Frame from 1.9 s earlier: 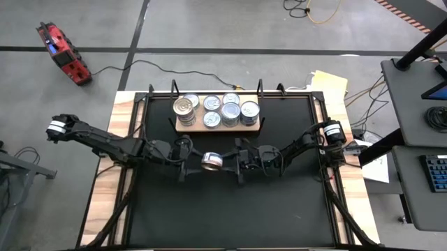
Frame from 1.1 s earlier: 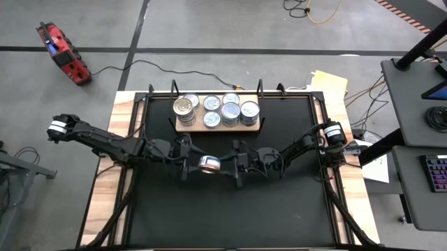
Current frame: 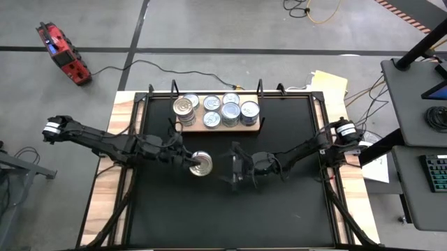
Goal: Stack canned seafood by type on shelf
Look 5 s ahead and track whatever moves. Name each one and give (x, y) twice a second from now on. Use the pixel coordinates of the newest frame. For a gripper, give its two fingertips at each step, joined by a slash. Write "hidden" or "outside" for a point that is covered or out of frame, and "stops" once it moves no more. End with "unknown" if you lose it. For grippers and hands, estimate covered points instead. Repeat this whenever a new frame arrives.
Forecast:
short round seafood can: (200, 163) (199, 166) (200, 167) (200, 163) (203, 157) (211, 139) (216, 142) (219, 151) stops
left gripper: (200, 163)/(199, 163) (199, 164)/(198, 166) (199, 164)/(198, 166) (200, 165)/(198, 160) (199, 164)/(198, 155) (195, 166)/(197, 151) (199, 166)/(202, 148) (205, 165)/(207, 145) (209, 158)/(211, 142) (212, 157)/(213, 145) (212, 157)/(214, 146)
right gripper: (217, 177)/(219, 156) (213, 175)/(213, 165) (205, 169)/(203, 164) (205, 168)/(203, 163) (207, 162)/(206, 158) (216, 146)/(215, 140) (220, 149)/(219, 141) (223, 158)/(223, 148) stops

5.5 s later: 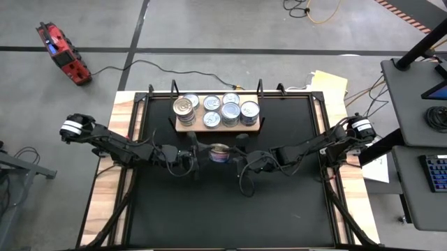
short round seafood can: (219, 153) (208, 138) (190, 117) (181, 108) stops
left gripper: (213, 156)/(214, 146) (205, 143)/(204, 135) (191, 123)/(186, 117) (183, 115)/(178, 107) (183, 112)/(178, 104) (183, 112)/(177, 103) (183, 114)/(176, 102) (183, 114)/(176, 102) (184, 114)/(176, 102) (185, 115)/(175, 102) (187, 116)/(175, 102)
right gripper: (224, 160)/(223, 149) (231, 161)/(233, 142) (232, 161)/(236, 138) stops

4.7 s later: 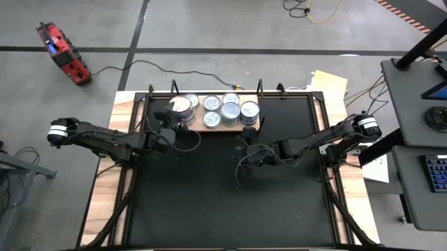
left gripper: (186, 116)/(175, 102) (188, 117)/(176, 102) (190, 117)/(177, 104) (191, 114)/(174, 100) (191, 113)/(174, 100) (190, 112)/(176, 102) (190, 112)/(176, 101) (193, 115)/(176, 101) (197, 128)/(181, 112) (201, 142)/(187, 123) (200, 151)/(189, 130)
right gripper: (232, 158)/(236, 136) (232, 158)/(236, 136) (232, 158)/(236, 136) (232, 158)/(236, 136) (232, 158)/(236, 136) (232, 158)/(236, 136) (232, 158)/(236, 136) (233, 158)/(236, 137) (236, 161)/(237, 140) (239, 164)/(239, 143) (245, 165)/(244, 144)

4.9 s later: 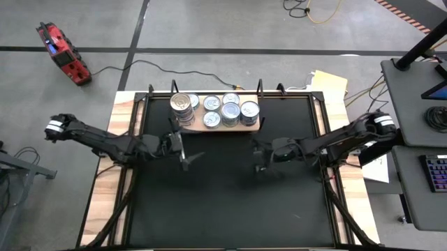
left gripper: (205, 153)/(191, 131) (184, 144)/(180, 123) (168, 140)/(164, 120) (165, 138)/(161, 120) (169, 140)/(165, 122) (173, 144)/(169, 126) (175, 146)/(172, 129) stops
right gripper: (241, 166)/(240, 145) (263, 161)/(262, 140) (280, 158)/(278, 137) (286, 155)/(284, 135) (289, 155)/(287, 136) (289, 157)/(287, 137) (288, 158)/(286, 137) stops

